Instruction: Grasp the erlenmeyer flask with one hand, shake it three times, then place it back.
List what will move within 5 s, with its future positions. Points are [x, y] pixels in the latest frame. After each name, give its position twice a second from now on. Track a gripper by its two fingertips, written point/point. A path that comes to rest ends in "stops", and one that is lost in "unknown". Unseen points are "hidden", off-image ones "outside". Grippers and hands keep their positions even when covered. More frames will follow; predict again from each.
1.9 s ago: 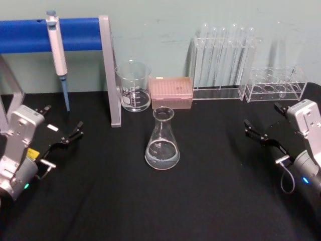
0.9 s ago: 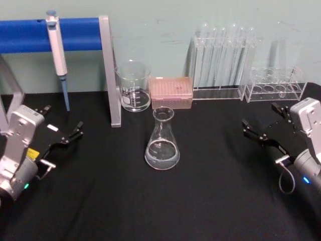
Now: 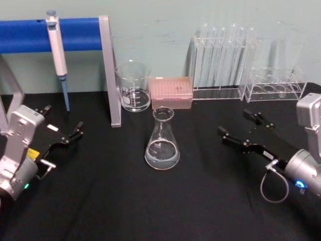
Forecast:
glass erlenmeyer flask: [162, 140] [162, 140] [162, 140] [162, 140] [162, 140] [163, 139] [164, 139] [164, 138] [167, 135] [174, 118] [182, 104]
robot's right gripper: [221, 131]/[245, 114] [196, 137]/[218, 118] [172, 137]/[193, 118] [156, 132]/[176, 113] [148, 128]/[169, 109] [146, 127]/[167, 108] [149, 124]/[164, 111] [152, 122]/[161, 113] [155, 117]/[165, 108] [163, 98]/[174, 90] [172, 82]/[183, 74]

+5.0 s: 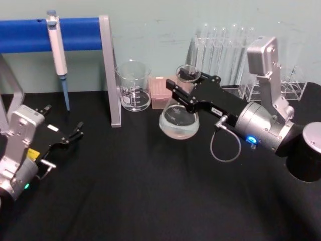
glass erlenmeyer flask: [182, 104] [183, 103] [175, 110] [160, 128] [148, 147] [146, 156] [145, 159] [160, 131] [179, 109] [200, 99] [216, 95]
robot's right gripper: [172, 82]/[183, 74] [175, 80]/[186, 71] [166, 87]/[177, 78] [146, 110]/[154, 97] [133, 131]/[140, 115] [130, 142]/[135, 125] [129, 146]/[134, 129] [141, 112]/[150, 99] [169, 87]/[180, 78] [195, 75]/[208, 69] [216, 70]/[230, 65]

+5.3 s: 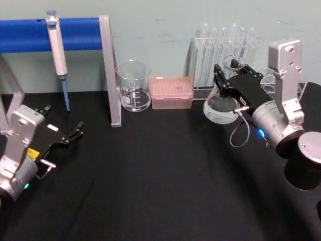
glass erlenmeyer flask: [225, 92] [213, 95] [186, 108] [161, 128] [151, 151] [149, 161] [149, 163] [153, 159] [173, 132] [192, 106] [207, 98]
robot's right gripper: [220, 69]/[234, 65] [209, 71]/[222, 66] [175, 83]/[187, 76] [147, 111]/[156, 99] [136, 138]/[141, 122] [134, 153]/[138, 135] [135, 162]/[137, 144] [136, 147]/[140, 130] [155, 104]/[164, 93] [182, 82]/[194, 74] [210, 72]/[223, 67]

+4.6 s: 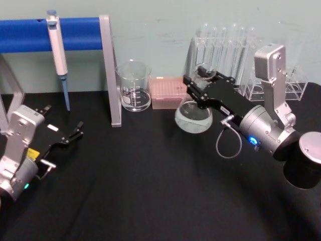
glass erlenmeyer flask: [196, 100] [210, 97] [224, 94] [213, 101] [195, 112] [177, 122] [170, 125] [166, 126] [162, 128] [157, 129] [156, 131]
robot's right gripper: [188, 79]/[201, 72] [214, 71]/[228, 67] [223, 70]/[237, 66] [209, 72]/[222, 67] [184, 85]/[195, 77] [163, 105]/[172, 93] [160, 109]/[169, 97] [159, 108]/[167, 96] [150, 111]/[159, 100] [145, 112]/[153, 102] [144, 115]/[153, 107]

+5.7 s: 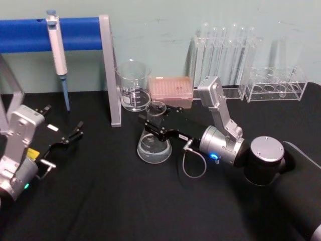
robot's right gripper: [143, 117]/[151, 108] [142, 118]/[151, 109] [140, 121]/[153, 107] [138, 124]/[156, 104] [146, 128]/[165, 108] [173, 131]/[192, 111] [199, 110]/[223, 95] [210, 106]/[236, 97] [208, 114]/[235, 104] stops

